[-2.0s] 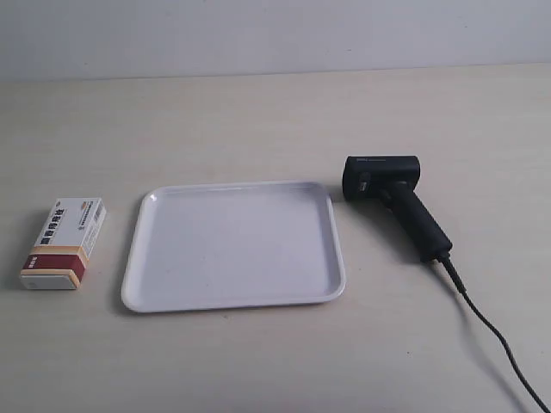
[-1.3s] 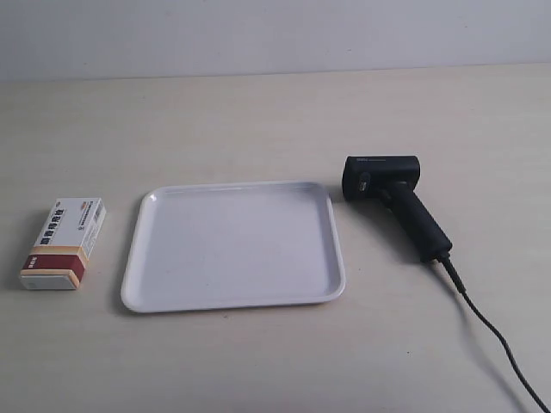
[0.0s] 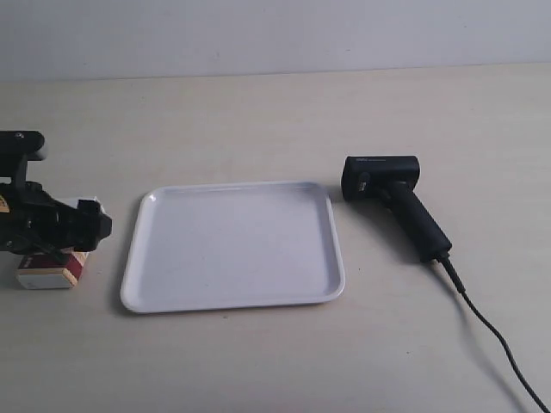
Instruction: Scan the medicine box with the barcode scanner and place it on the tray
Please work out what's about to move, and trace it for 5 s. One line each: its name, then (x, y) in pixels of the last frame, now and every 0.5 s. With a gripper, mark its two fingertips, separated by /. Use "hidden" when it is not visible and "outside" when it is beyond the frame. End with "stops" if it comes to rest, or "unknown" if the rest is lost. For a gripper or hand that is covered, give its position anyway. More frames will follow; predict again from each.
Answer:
white and red medicine box: (61, 243) (64, 237) (64, 237) (69, 234) (148, 144) (187, 185) (203, 202) (202, 203) (200, 207) (201, 209) (201, 216)
black barcode scanner: (399, 201) (399, 201) (399, 201) (399, 201) (399, 201) (399, 201) (399, 201) (410, 188) (422, 185) (413, 192) (406, 196)
robot's left gripper: (47, 228)/(109, 230) (43, 217)/(120, 222) (40, 230)/(115, 239) (60, 227)/(102, 233) (138, 132)/(162, 166) (199, 173)/(209, 213) (208, 182)/(214, 225) (208, 183)/(213, 225) (205, 189)/(208, 233) (203, 189)/(209, 232) (195, 213)/(209, 246)
robot's right gripper: outside outside outside outside outside (446, 175)/(480, 175) (371, 203)/(439, 186) (385, 208)/(421, 193) (401, 193)/(437, 170) (394, 194)/(431, 172) (383, 203)/(421, 190)

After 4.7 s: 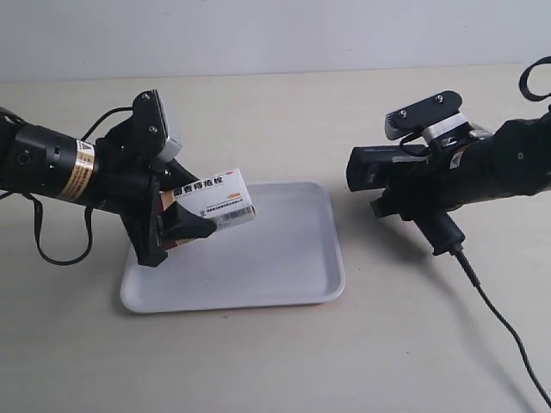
white and red medicine box: (203, 209) (200, 220) (197, 231) stops
robot's left gripper: (204, 191)/(213, 230) (195, 214)/(210, 245) (201, 196)/(228, 249) (172, 132)/(175, 135) outside outside outside outside outside outside outside
robot's right gripper: (386, 198)/(424, 183) (383, 201)/(421, 189) (374, 207)/(427, 192) (461, 66)/(488, 60) (544, 85)/(544, 85) stops

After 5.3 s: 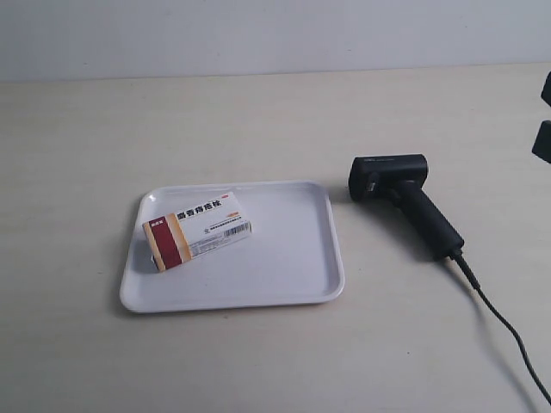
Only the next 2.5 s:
robot's right gripper: (548, 85)/(549, 85) outside outside outside outside outside

